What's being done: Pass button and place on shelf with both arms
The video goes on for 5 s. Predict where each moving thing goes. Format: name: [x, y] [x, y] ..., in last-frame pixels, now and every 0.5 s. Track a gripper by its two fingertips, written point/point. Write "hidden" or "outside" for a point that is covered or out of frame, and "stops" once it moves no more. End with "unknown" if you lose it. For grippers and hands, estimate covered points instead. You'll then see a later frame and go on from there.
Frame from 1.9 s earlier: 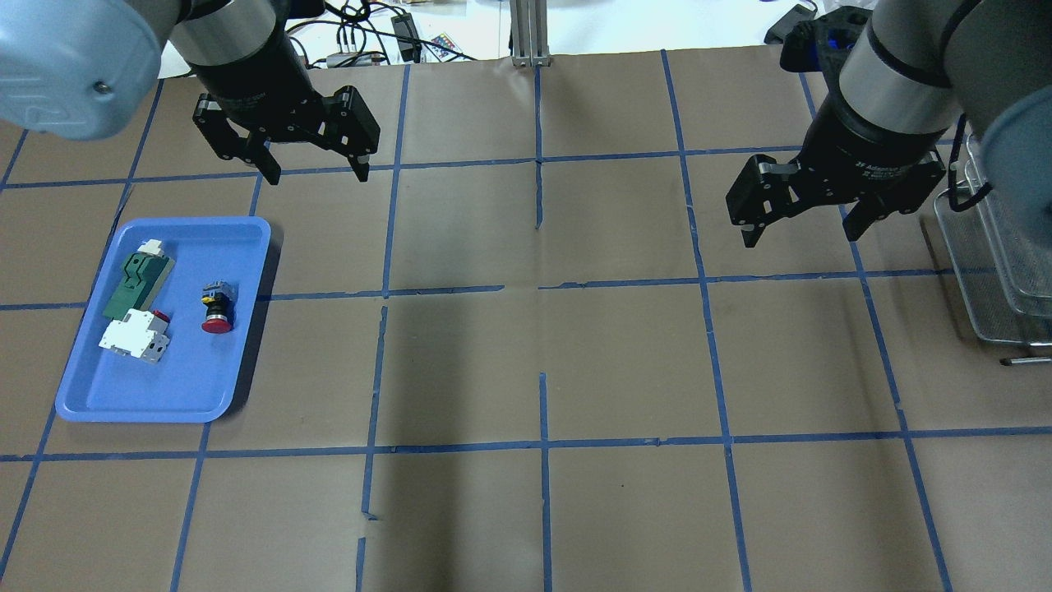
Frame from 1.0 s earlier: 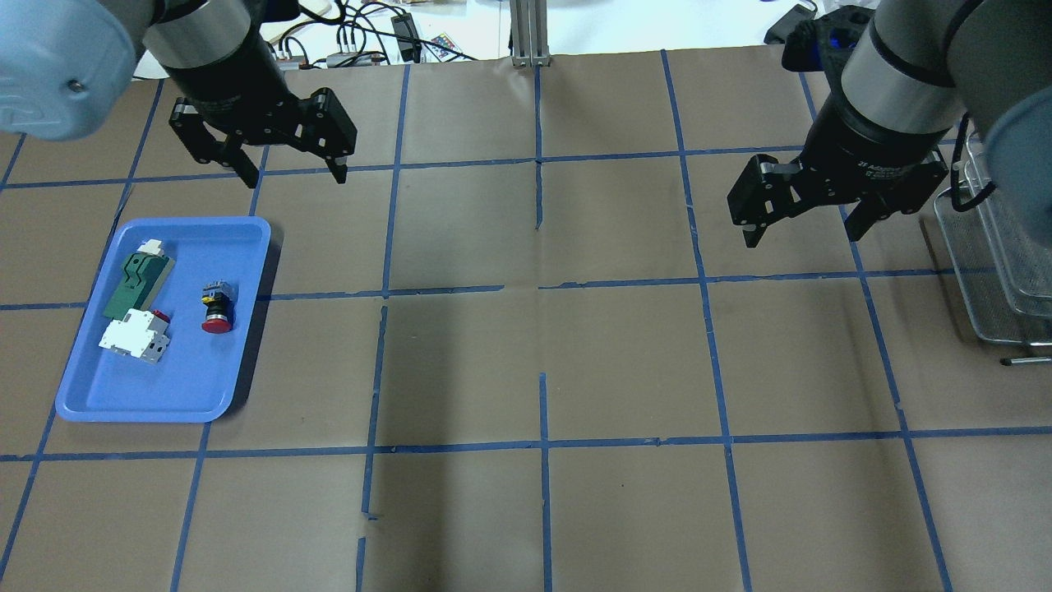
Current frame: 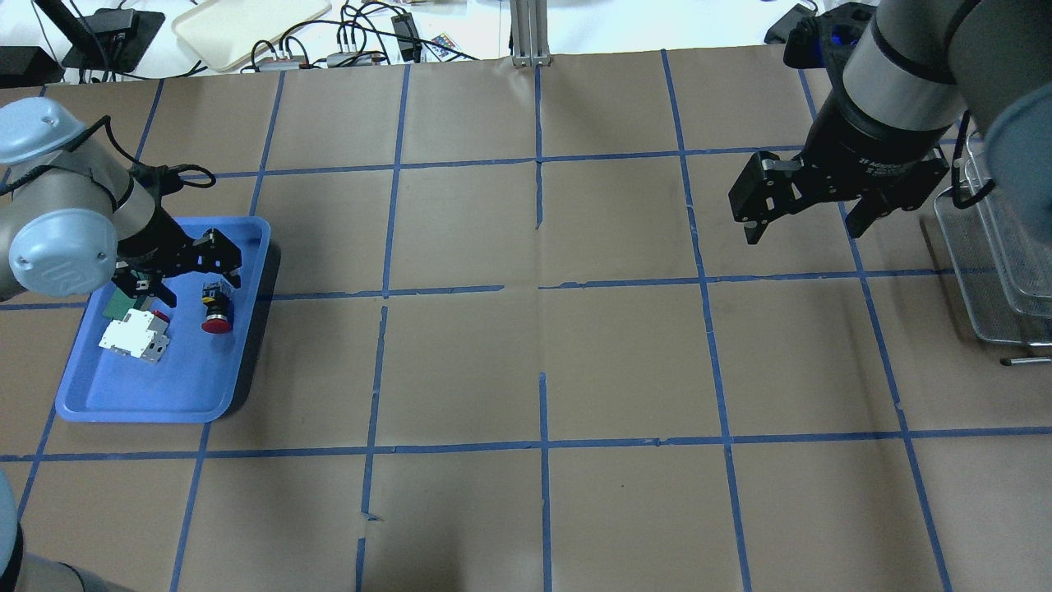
red push button: [215, 307] [215, 307] [215, 307] [215, 307] [215, 307] [215, 307] [215, 307] [215, 308] [214, 309] [209, 300] [214, 268]
robot's left gripper: [178, 301]/[237, 283] [182, 324]/[237, 307] [200, 328]/[231, 319] [203, 318]/[224, 316] [243, 280]/[244, 281] [246, 269]/[247, 269] [200, 303]/[216, 303] [195, 316]/[232, 313] [202, 324]/[230, 321] [201, 313]/[220, 312] [205, 279]/[221, 285]
robot's right gripper: [754, 237]/[850, 232] [754, 237]/[849, 230] [757, 239]/[852, 232] [760, 234]/[856, 228] [792, 219]/[890, 220] [814, 220]/[915, 224] [803, 230]/[903, 235] [793, 240]/[890, 246] [789, 252]/[884, 258] [792, 250]/[888, 256] [797, 242]/[893, 251]

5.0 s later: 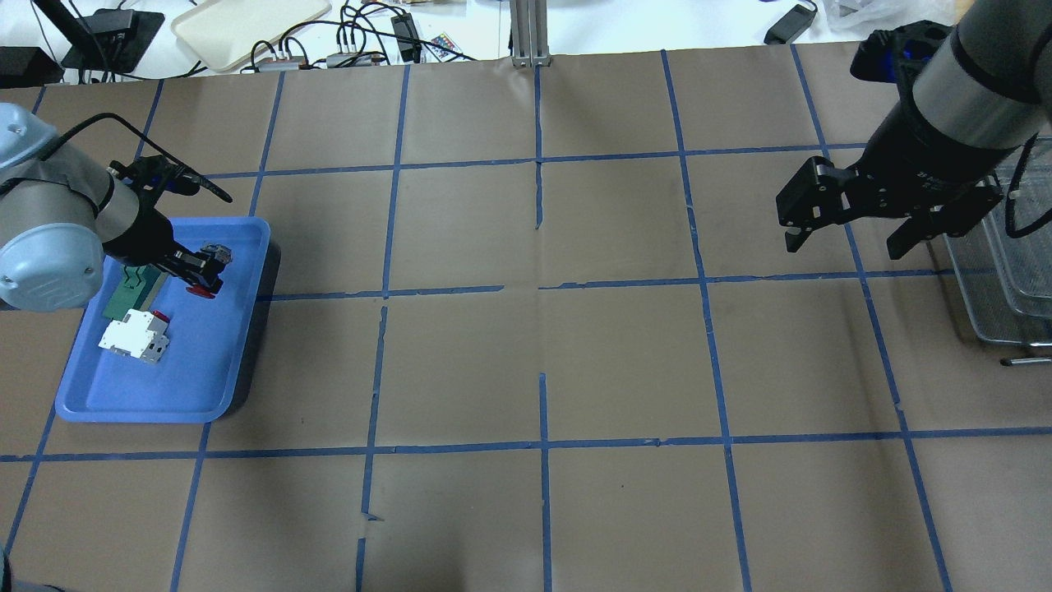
red push button: [209, 271] [264, 234] [335, 190] [439, 173] [528, 158] [595, 131] [618, 125] [630, 125] [640, 117] [646, 106] [650, 107]
robot's left gripper: [203, 282]/[219, 287] [250, 245]/[260, 260] [320, 193]/[322, 213] [431, 177]/[429, 199] [521, 162]/[519, 186] [583, 136]/[581, 162] [610, 129]/[608, 156] [613, 131]/[611, 157] [622, 127]/[622, 153] [625, 114]/[629, 140] [630, 116]/[634, 142]
robot's right gripper: [796, 243]/[892, 251] [795, 221]/[885, 253] [765, 181]/[843, 232] [728, 105]/[782, 180] [733, 66]/[765, 153] [712, 60]/[731, 147] [702, 55]/[715, 140] [696, 55]/[708, 138] [690, 49]/[698, 130] [685, 62]/[692, 140] [673, 56]/[679, 135]

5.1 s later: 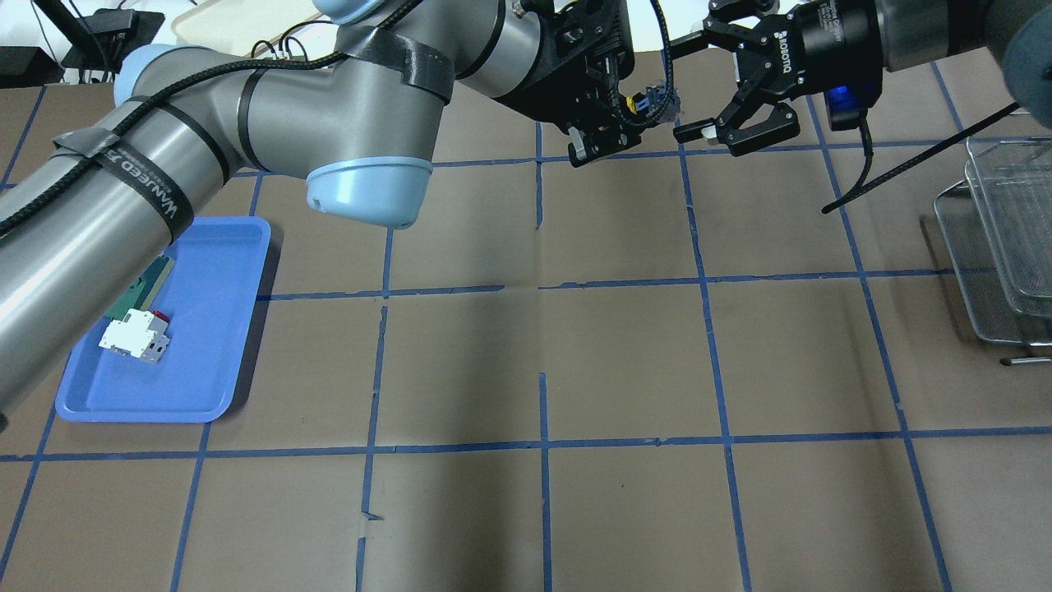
red push button: [651, 107] [651, 107] [651, 110] [649, 113] [647, 110] [644, 109] [654, 116] [707, 143] [835, 187] [1018, 223] hidden
robot's left gripper: [631, 116]/[635, 142] [631, 116]/[635, 142] [632, 119]/[636, 145] [631, 123]/[635, 148] [630, 124]/[634, 150] [628, 113]/[634, 154] [617, 94]/[628, 169] [545, 134]/[561, 202] [395, 160]/[428, 215] [306, 205]/[371, 231] [264, 230]/[344, 232]
robot's right gripper: [670, 56]/[676, 135] [662, 64]/[668, 139] [661, 68]/[665, 139] [657, 76]/[661, 134] [653, 88]/[655, 125] [652, 93]/[654, 121] [661, 93]/[663, 120] [715, 120]/[723, 147] [832, 171]/[855, 192] [1042, 204]/outside outside

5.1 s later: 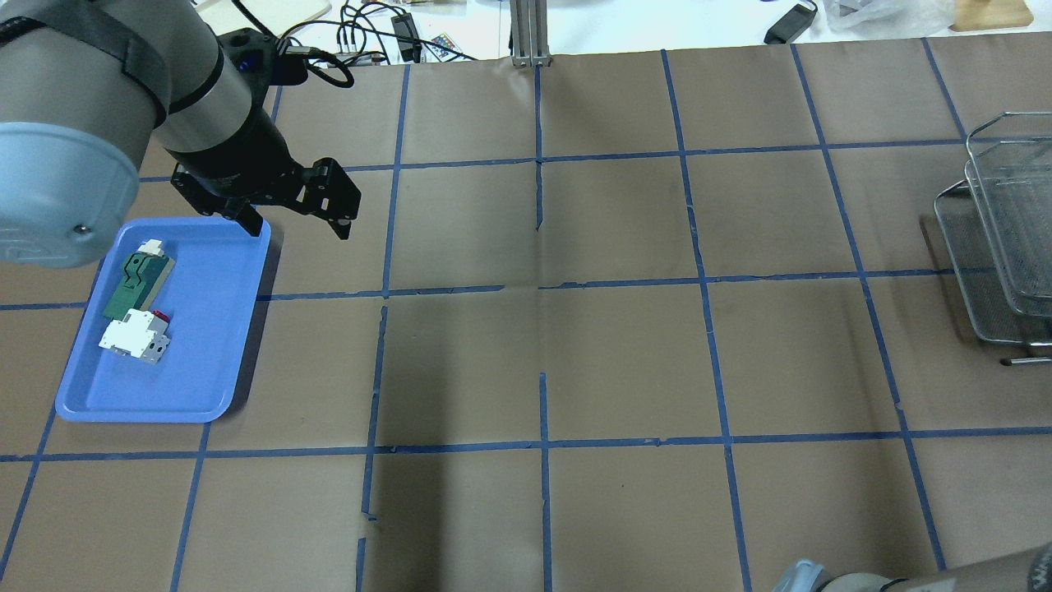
robot's left gripper: [262, 231]/[343, 232] [243, 226]/[324, 223] [231, 243]/[314, 239] [229, 249]/[312, 244] [231, 248]/[313, 243] [230, 247]/[312, 242] [227, 244]/[310, 239] [225, 243]/[308, 238] [221, 239]/[306, 234] [212, 218]/[299, 213] [209, 213]/[296, 208]
robot's right gripper: outside outside outside outside outside outside outside [951, 154]/[1050, 156] [794, 223]/[891, 221] [749, 248]/[846, 244] [756, 268]/[852, 267]

